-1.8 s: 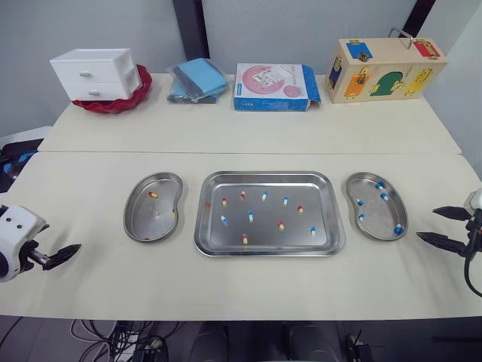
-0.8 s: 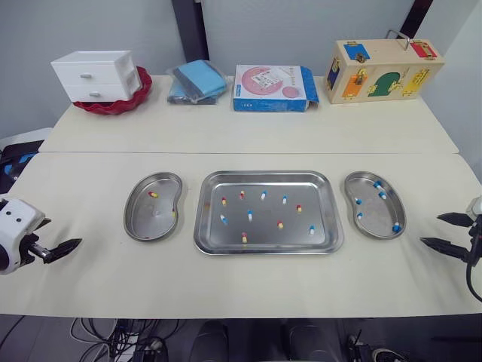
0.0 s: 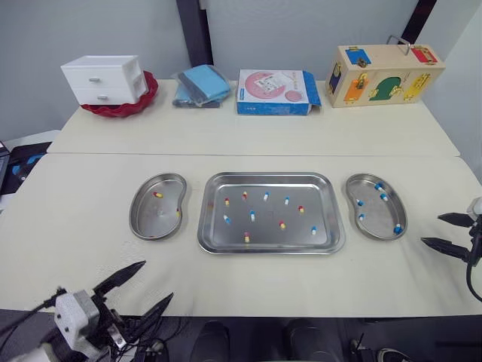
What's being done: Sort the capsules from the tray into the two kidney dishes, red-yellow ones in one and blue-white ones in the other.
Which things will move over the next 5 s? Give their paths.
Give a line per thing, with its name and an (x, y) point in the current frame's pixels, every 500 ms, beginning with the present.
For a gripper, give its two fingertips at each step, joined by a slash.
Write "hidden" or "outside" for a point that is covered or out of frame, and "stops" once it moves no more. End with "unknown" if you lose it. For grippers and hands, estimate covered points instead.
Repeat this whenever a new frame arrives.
blue-white capsule: (227, 219) (225, 219) (224, 220) (224, 220) hidden hidden hidden (307, 202) (337, 205) (373, 208) (389, 217)
left gripper: (146, 261)/(173, 293) (151, 253)/(186, 281) (157, 250)/(191, 279) (151, 255)/(186, 283) (145, 256)/(181, 283) (148, 246)/(185, 272) (151, 243)/(188, 269) (184, 248)/(209, 290) (196, 249)/(217, 297) (202, 249)/(220, 298) (200, 249)/(219, 298)
right gripper: (437, 217)/(420, 238) (437, 219)/(420, 240) (343, 185)/(337, 220) (276, 197)/(270, 224) (222, 209)/(213, 229) (221, 214)/(218, 225) (221, 214)/(220, 222) (290, 202)/(290, 208) (337, 201)/(335, 206) (374, 203)/(370, 208) (389, 197)/(371, 214)

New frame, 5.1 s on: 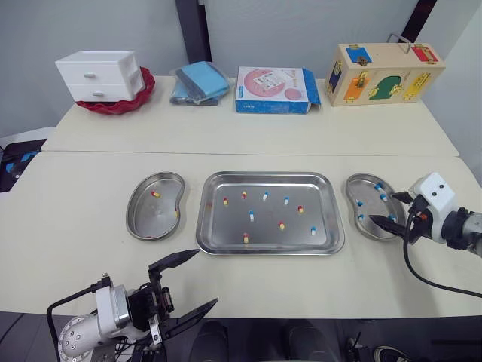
left gripper: (200, 250)/(218, 298) (190, 244)/(211, 288) (112, 236)/(139, 267) (64, 226)/(93, 247) (131, 209)/(148, 234) (197, 191)/(204, 222) (207, 191)/(212, 217) (216, 192)/(221, 213) (226, 192)/(229, 209) (228, 193)/(231, 207) (230, 198)/(232, 207)
right gripper: (391, 195)/(369, 216) (392, 197)/(371, 218) (418, 220)/(402, 244) (432, 241)/(419, 268) (394, 248)/(382, 282) (356, 255)/(345, 295) (355, 253)/(342, 292) (353, 252)/(339, 290) (352, 250)/(336, 287) stops

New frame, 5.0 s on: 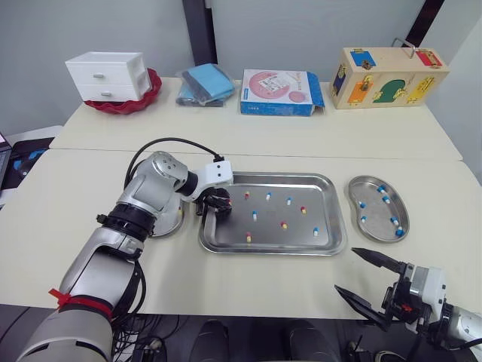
red-yellow capsule: (230, 202) (226, 204) (198, 197) (162, 196) (155, 208) (165, 216) (166, 218) (167, 218) (164, 219) (165, 219) hidden
left gripper: (230, 198)/(232, 207) (226, 199)/(228, 207) (198, 193)/(201, 201) (162, 193)/(166, 200) (148, 193)/(157, 203) (144, 188)/(162, 209) (120, 194)/(142, 217) (58, 224)/(88, 242) (47, 235)/(78, 252) (136, 208)/(152, 237) (221, 204)/(221, 238)
right gripper: (351, 248)/(334, 284) (349, 249)/(333, 287) (342, 252)/(329, 294) (335, 250)/(325, 293) (334, 247)/(325, 290) (334, 247)/(325, 290) (363, 247)/(354, 284) (429, 238)/(414, 265) (436, 235)/(422, 262) (358, 247)/(351, 288) (324, 254)/(317, 298)

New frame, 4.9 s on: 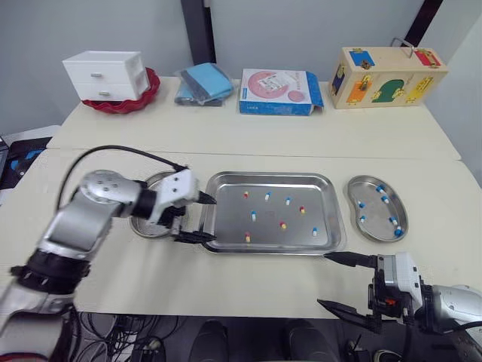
red-yellow capsule: (248, 238) (248, 237) (249, 237) (249, 235) (248, 233) (234, 228) (182, 209) (160, 206) (159, 204) (156, 199) (153, 195)
left gripper: (217, 202)/(217, 238) (236, 212)/(235, 238) (249, 222)/(247, 241) (251, 226)/(250, 239) (251, 228)/(250, 236) (237, 223)/(237, 231) (184, 205)/(188, 213) (161, 203)/(166, 210) (159, 200)/(164, 207) (156, 195)/(169, 212) (153, 190)/(172, 216)
right gripper: (323, 255)/(316, 299) (327, 251)/(318, 293) (329, 248)/(318, 288) (329, 246)/(316, 285) (329, 244)/(315, 283) (327, 243)/(314, 283) (323, 246)/(313, 290) (320, 244)/(313, 289) (320, 243)/(313, 288) stops

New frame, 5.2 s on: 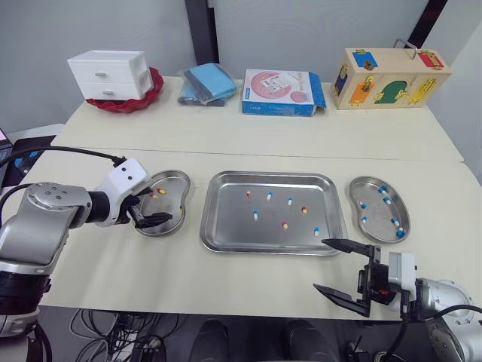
red-yellow capsule: (153, 195) (156, 198) hidden (161, 213) (160, 213) stops
blue-white capsule: (255, 216) (255, 216) (254, 216) (255, 216) (255, 216) (255, 216) (256, 216) (254, 216) (253, 215) (254, 215) (268, 212)
left gripper: (153, 190)/(172, 216) (156, 192)/(175, 216) (154, 192)/(173, 215) (99, 209)/(125, 231) (67, 225)/(96, 245) (81, 232)/(106, 255) (137, 248)/(158, 280) (169, 253)/(191, 290) (172, 250)/(198, 285) (172, 250)/(200, 283) (175, 249)/(202, 283)
right gripper: (321, 241)/(313, 284) (321, 238)/(313, 281) (320, 237)/(311, 280) (377, 238)/(366, 272) (423, 237)/(409, 262) (431, 234)/(418, 259) (407, 230)/(398, 261) (357, 215)/(347, 248) (304, 208)/(293, 237) (257, 213)/(248, 233) (269, 210)/(264, 225)

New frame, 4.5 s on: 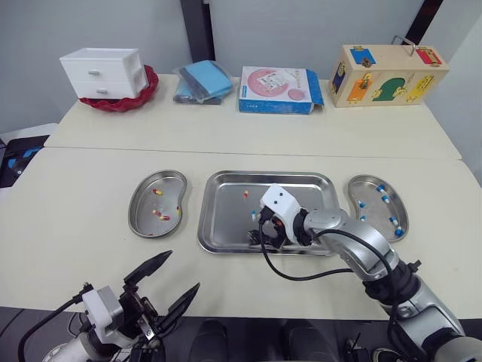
blue-white capsule: (254, 215) (268, 212) (281, 210) (312, 208) (353, 207) (383, 208) (369, 216) stops
left gripper: (172, 250)/(200, 283) (175, 249)/(202, 283) (177, 248)/(205, 283) (186, 247)/(212, 286) (199, 247)/(222, 291) (209, 247)/(230, 295) (209, 246)/(230, 293) (146, 238)/(171, 271) (62, 248)/(91, 271) (58, 241)/(86, 265) (100, 222)/(123, 250)
right gripper: (257, 213)/(248, 233) (269, 210)/(264, 225) (281, 207)/(280, 216) (311, 206)/(311, 212) (353, 205)/(351, 210) (388, 204)/(382, 210) (397, 199)/(371, 218) (403, 216)/(387, 243) (416, 243)/(406, 275) (408, 243)/(397, 275) (377, 245)/(365, 281)

